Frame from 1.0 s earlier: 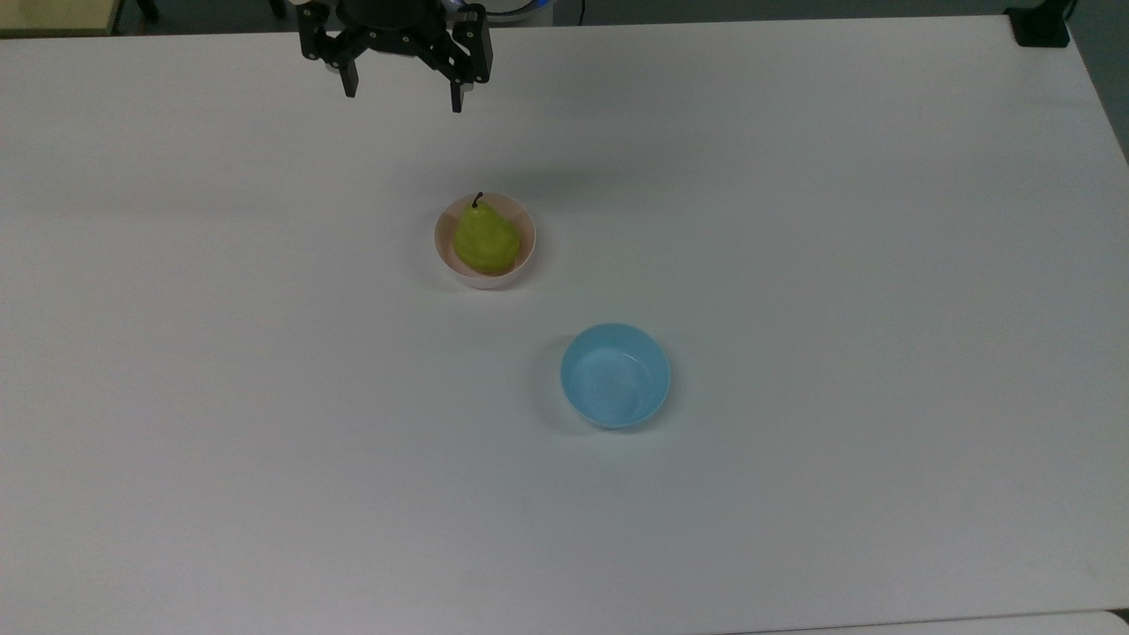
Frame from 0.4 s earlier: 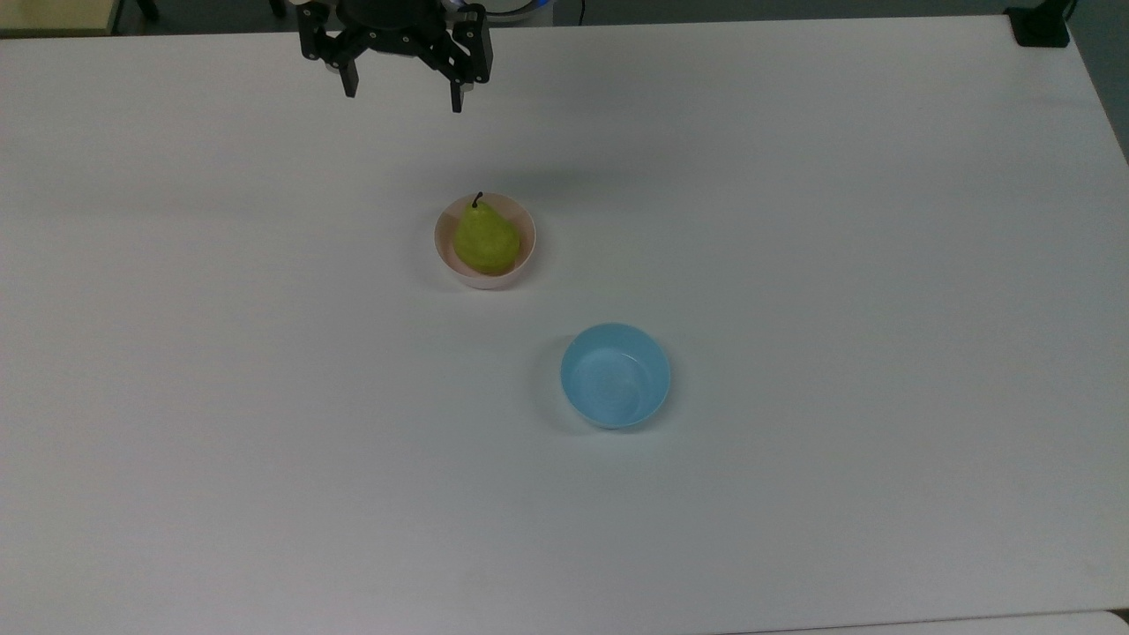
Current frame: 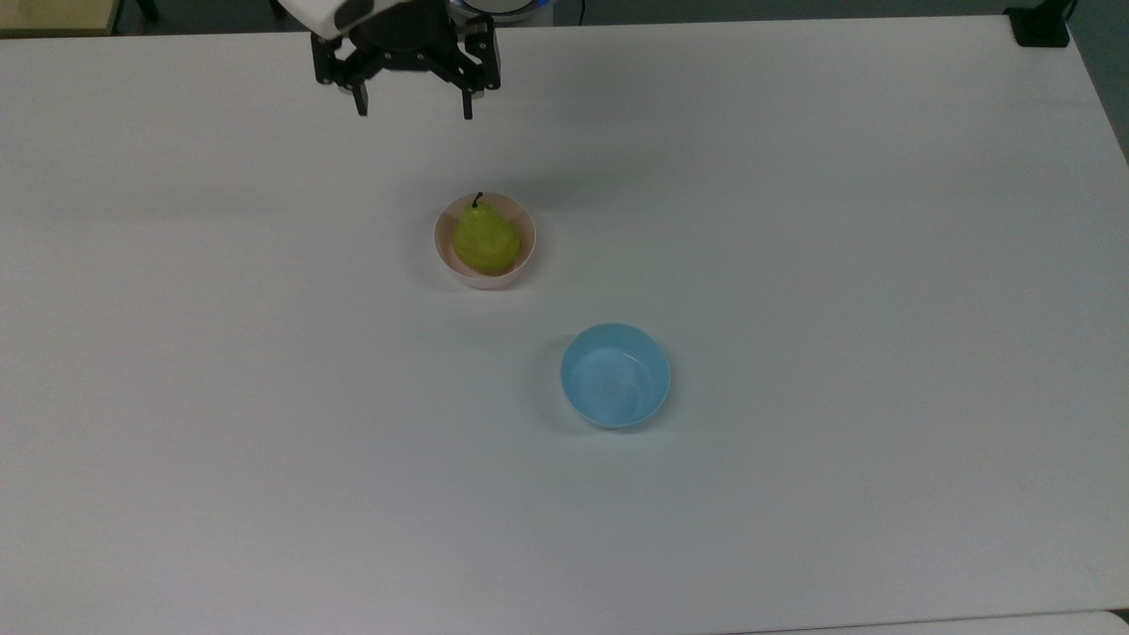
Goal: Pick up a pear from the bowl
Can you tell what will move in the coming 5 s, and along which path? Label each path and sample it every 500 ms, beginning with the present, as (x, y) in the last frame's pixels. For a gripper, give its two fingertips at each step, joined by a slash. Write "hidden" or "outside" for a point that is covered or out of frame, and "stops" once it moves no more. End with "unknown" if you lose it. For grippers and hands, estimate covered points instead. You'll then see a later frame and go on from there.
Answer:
green pear: (487, 238) (487, 238) (487, 238) (492, 238) (491, 235) (460, 197) (369, 211) (335, 241) (332, 254) stops
gripper: (368, 109)/(462, 111) (431, 204)/(512, 193) (449, 235)/(519, 221) (466, 246)/(521, 232) (466, 244)/(519, 231) (445, 195)/(505, 183) (335, 205)/(395, 200) (305, 248)/(362, 245) (294, 252)/(360, 249) (299, 226)/(385, 229) (396, 131)/(487, 142)

